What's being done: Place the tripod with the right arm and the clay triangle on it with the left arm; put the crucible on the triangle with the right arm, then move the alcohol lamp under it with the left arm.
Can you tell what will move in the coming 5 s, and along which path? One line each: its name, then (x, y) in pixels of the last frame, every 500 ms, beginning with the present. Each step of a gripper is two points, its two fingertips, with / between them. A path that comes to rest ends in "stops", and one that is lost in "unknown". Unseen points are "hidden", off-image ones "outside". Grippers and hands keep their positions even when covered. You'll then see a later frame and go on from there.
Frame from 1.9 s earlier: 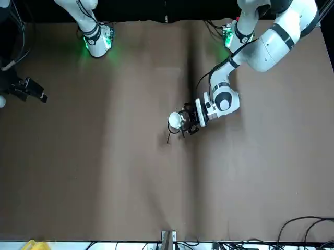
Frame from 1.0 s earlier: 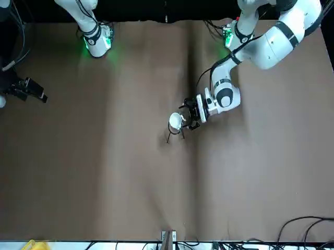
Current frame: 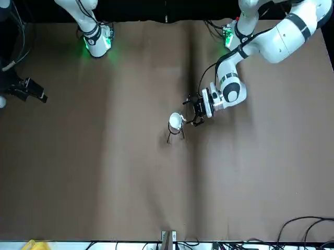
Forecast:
right gripper: (183, 104)/(186, 123) (186, 107)/(188, 126) (189, 107)/(189, 126) (193, 102)/(191, 121) (196, 98)/(192, 115) (195, 96)/(190, 113) (190, 99)/(188, 105) (186, 100)/(186, 103) (183, 105)/(182, 107) (180, 110)/(180, 112) (180, 113)/(180, 115)

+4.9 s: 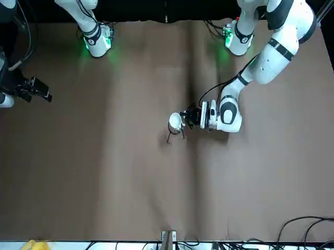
glass alcohol lamp: (179, 123) (179, 125) (177, 127) (176, 128) stops
right gripper: (180, 113)/(180, 115) (180, 115)/(180, 117) (178, 116)/(178, 118) (179, 116)/(179, 118) (180, 117)/(180, 119) (182, 119)/(182, 121) (183, 122)/(183, 124) (182, 122)/(182, 124) (183, 123)/(183, 125) (192, 123)/(191, 127) (207, 121)/(205, 132)

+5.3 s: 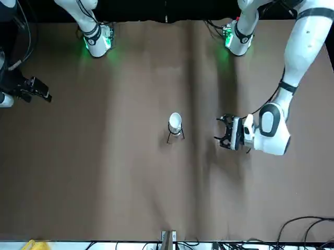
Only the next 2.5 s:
right gripper: (216, 119)/(214, 137) (243, 109)/(245, 130) (263, 94)/(263, 107) (280, 80)/(279, 84) (283, 81)/(283, 85) (279, 84)/(279, 88)

